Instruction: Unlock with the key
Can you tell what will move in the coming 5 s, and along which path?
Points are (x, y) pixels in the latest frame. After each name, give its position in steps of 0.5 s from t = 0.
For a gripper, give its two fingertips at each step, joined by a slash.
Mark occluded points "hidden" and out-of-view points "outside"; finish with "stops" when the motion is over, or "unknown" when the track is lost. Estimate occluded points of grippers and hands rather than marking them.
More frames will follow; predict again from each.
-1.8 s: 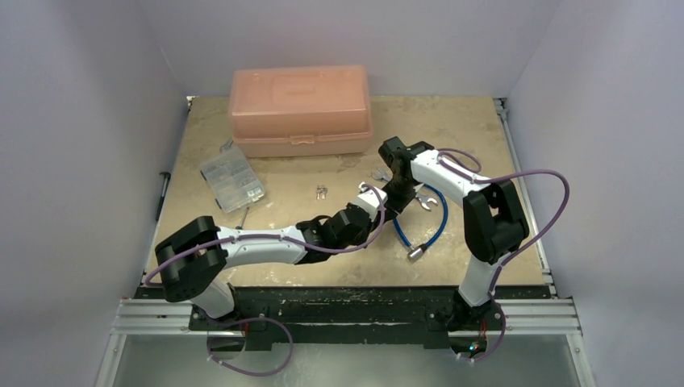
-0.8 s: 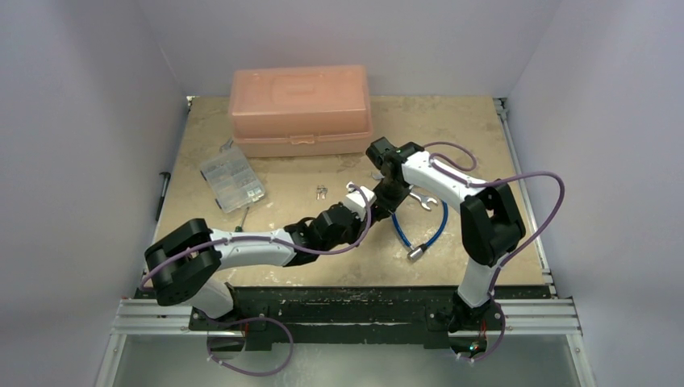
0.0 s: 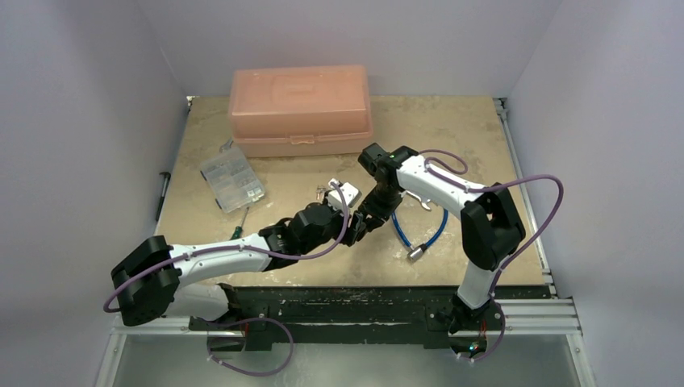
black padlock with key: (359, 224) (368, 219) (371, 204) (370, 193) (366, 190) (365, 190) (364, 191) (363, 196) stops
robot's left gripper: (349, 212)/(365, 223) (339, 215)/(355, 224) (329, 206)/(348, 213) (341, 196)/(352, 205) (356, 196)/(359, 204) (361, 197)/(361, 201) (362, 199)/(362, 203) (361, 205)/(362, 208) stops
robot's right gripper: (363, 224)/(371, 230) (370, 211)/(377, 218) (371, 192)/(377, 197) (369, 184)/(372, 185) (365, 185)/(366, 184) (363, 183)/(365, 180) (361, 187)/(362, 184) (358, 190)/(367, 179) (361, 203)/(372, 189) (358, 202)/(368, 190) (357, 199)/(363, 191)

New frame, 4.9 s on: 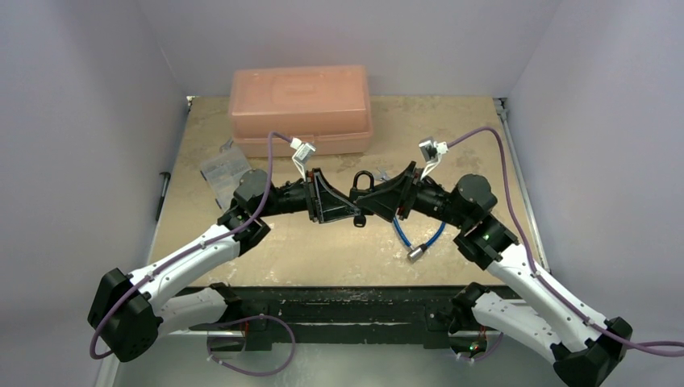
black padlock with key: (361, 197) (361, 197) (367, 195) (371, 193) (371, 190) (371, 189) (371, 187) (372, 184) (371, 184) (370, 188) (370, 193)
robot's left gripper: (359, 206)/(360, 209) (359, 205)/(360, 209) (355, 198)/(358, 209) (351, 208)/(356, 218) (366, 217)/(368, 225) (369, 212)/(370, 217) (371, 211)/(371, 212) (370, 208)/(371, 209) (365, 206)/(367, 207) (354, 200)/(363, 206) (349, 194)/(362, 206)
robot's right gripper: (358, 199)/(364, 191) (357, 198)/(360, 194) (362, 200)/(366, 196) (369, 189)/(374, 188) (368, 187)/(372, 186) (367, 186)/(372, 185) (368, 184)/(373, 183) (370, 183)/(374, 182) (367, 183)/(372, 183) (366, 189)/(372, 188) (366, 194)/(371, 193)

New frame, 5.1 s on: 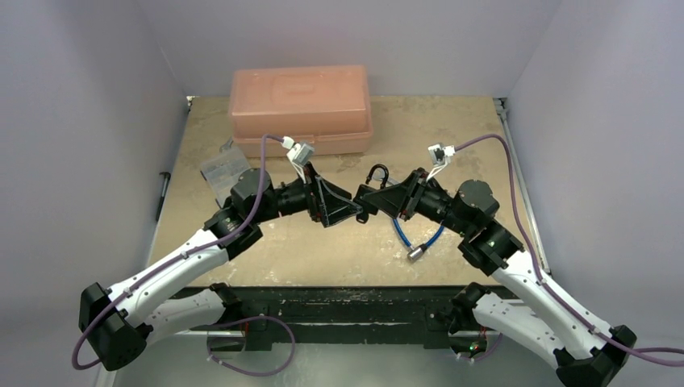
black padlock with key: (370, 195) (368, 196) (366, 194) (364, 193) (360, 204) (355, 207) (351, 211) (347, 212) (341, 213) (339, 213) (336, 219)
robot's left gripper: (351, 195)/(361, 207) (360, 196)/(363, 206) (362, 199)/(364, 210) (365, 202)/(366, 207) (359, 211)/(362, 215) (350, 214)/(355, 219) (345, 217)/(351, 223) (342, 216)/(349, 222) (333, 213)/(340, 220) (332, 214)/(338, 222) (327, 214)/(332, 225)
robot's right gripper: (366, 195)/(370, 193) (363, 197)/(366, 194) (362, 195)/(364, 192) (361, 195)/(363, 192) (367, 185)/(382, 178) (379, 170)/(398, 167) (349, 179)/(365, 185) (337, 187)/(351, 192) (333, 181)/(361, 191) (357, 193)/(382, 178) (355, 223)/(371, 197)

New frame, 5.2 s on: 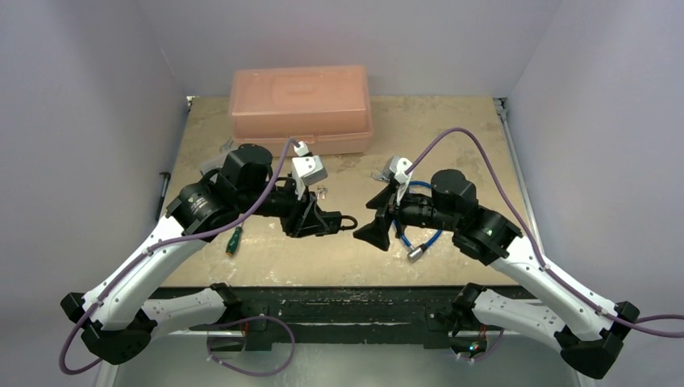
black padlock with key: (335, 222) (337, 222) (338, 223) (336, 223) (333, 225) (324, 221) (308, 216) (292, 210) (277, 206) (271, 212) (270, 214)
robot's left gripper: (325, 217)/(329, 228) (329, 214)/(332, 225) (331, 218)/(333, 228) (330, 215)/(333, 226) (326, 218)/(331, 227) (318, 215)/(327, 219) (291, 201)/(300, 198) (278, 202)/(286, 196) (272, 209)/(279, 203) (264, 218)/(275, 207) (252, 220)/(273, 202)
robot's right gripper: (354, 232)/(367, 204) (354, 240)/(363, 209) (341, 238)/(346, 222) (342, 244)/(345, 231) (348, 239)/(365, 207) (355, 232)/(379, 218) (339, 233)/(363, 223) (336, 232)/(359, 223) (333, 234)/(356, 225) (328, 235)/(351, 226) (324, 228)/(352, 220)

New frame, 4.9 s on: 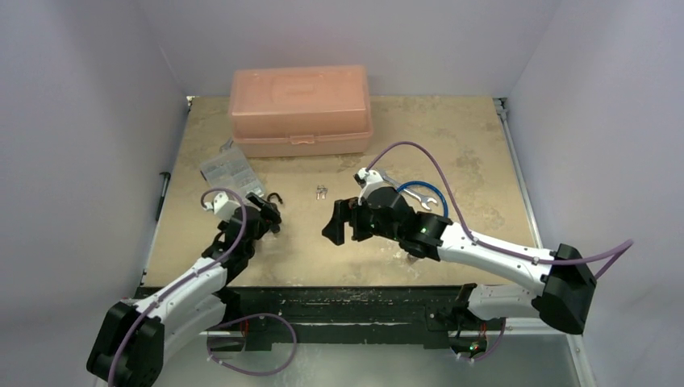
robot's left gripper: (253, 223)/(273, 204) (253, 200)/(282, 190) (255, 193)/(286, 195) (253, 193)/(282, 196) (252, 193)/(281, 196) (252, 192)/(281, 196) (251, 192)/(280, 195) (257, 193)/(285, 198) (295, 201)/(307, 210) (311, 196)/(317, 204) (316, 194)/(319, 198)
robot's right gripper: (324, 230)/(350, 222) (323, 214)/(354, 208) (319, 214)/(348, 209) (315, 199)/(338, 195) (322, 190)/(338, 186) (319, 190)/(330, 187) (323, 188)/(324, 188) (329, 198)/(330, 197) stops

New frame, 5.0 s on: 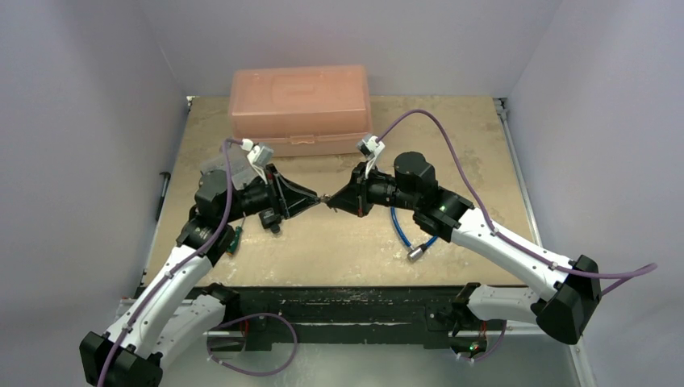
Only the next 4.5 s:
robot's left gripper: (316, 194)/(319, 198) (318, 191)/(321, 194) (320, 195)/(321, 195) (313, 190)/(314, 190) (321, 191)/(322, 192) (318, 188)/(318, 190) (325, 208)/(325, 210) stops
robot's right gripper: (329, 200)/(330, 199) (328, 200)/(328, 200) (327, 201)/(328, 200) (323, 208)/(335, 192) (343, 188)/(363, 180) (359, 184)/(382, 183) (351, 183)/(369, 185) (328, 197)/(341, 202) (320, 194)/(330, 200) (320, 195)/(324, 197)

